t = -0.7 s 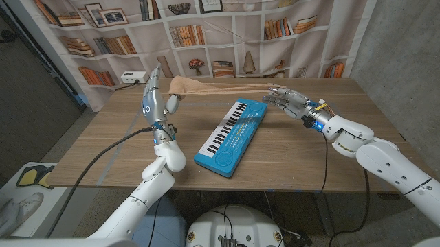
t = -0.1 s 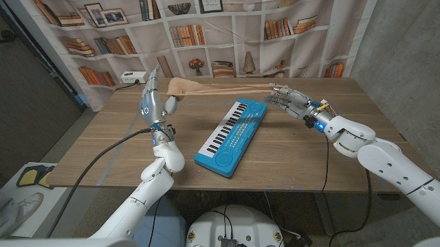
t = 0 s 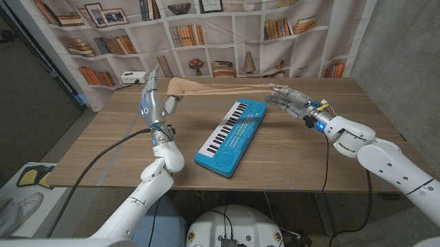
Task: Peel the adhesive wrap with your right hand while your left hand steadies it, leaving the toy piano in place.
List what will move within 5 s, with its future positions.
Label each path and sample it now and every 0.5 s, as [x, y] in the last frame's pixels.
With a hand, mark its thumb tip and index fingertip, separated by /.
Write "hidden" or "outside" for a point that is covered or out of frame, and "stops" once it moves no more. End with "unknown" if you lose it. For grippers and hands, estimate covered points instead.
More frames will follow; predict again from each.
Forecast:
tan adhesive bandage wrap: [211, 88] [212, 88] [213, 88] [210, 87] [209, 86] [211, 87] [217, 85] [220, 84] [219, 87] stops
right robot hand: [272, 88]/[272, 90] [272, 86]/[273, 89] [271, 84]/[273, 89] [267, 84]/[269, 89] [268, 83]/[270, 89] [271, 83]/[273, 88] [278, 83]/[279, 88] [282, 83]/[282, 88] [283, 84]/[284, 88] [288, 85]/[288, 89] [294, 85]/[295, 89]

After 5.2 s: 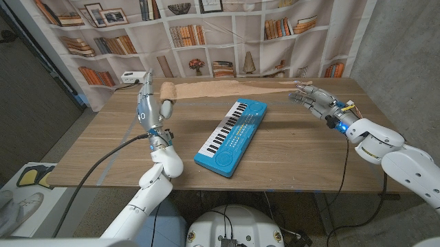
tan adhesive bandage wrap: [222, 89] [221, 89] [220, 89] [219, 90] [219, 90] [228, 98] [238, 108] [238, 108] [237, 106] [238, 102] [240, 97]
left robot hand: [168, 89]/[151, 69] [165, 90]/[147, 70] [162, 91]/[144, 71] [159, 92]/[140, 71] [156, 92]/[137, 71] [155, 93]/[137, 71] [156, 93]/[138, 72] [156, 93]/[139, 71] [154, 93]/[136, 71] [151, 93]/[134, 71] [149, 94]/[131, 70]
right robot hand: [296, 85]/[297, 89] [299, 84]/[299, 88] [301, 82]/[302, 88] [303, 81]/[304, 87] [308, 80]/[308, 87] [313, 78]/[313, 84] [316, 75]/[315, 81] [314, 73]/[314, 80] [317, 74]/[316, 80] [321, 74]/[321, 81] [328, 76]/[327, 83]

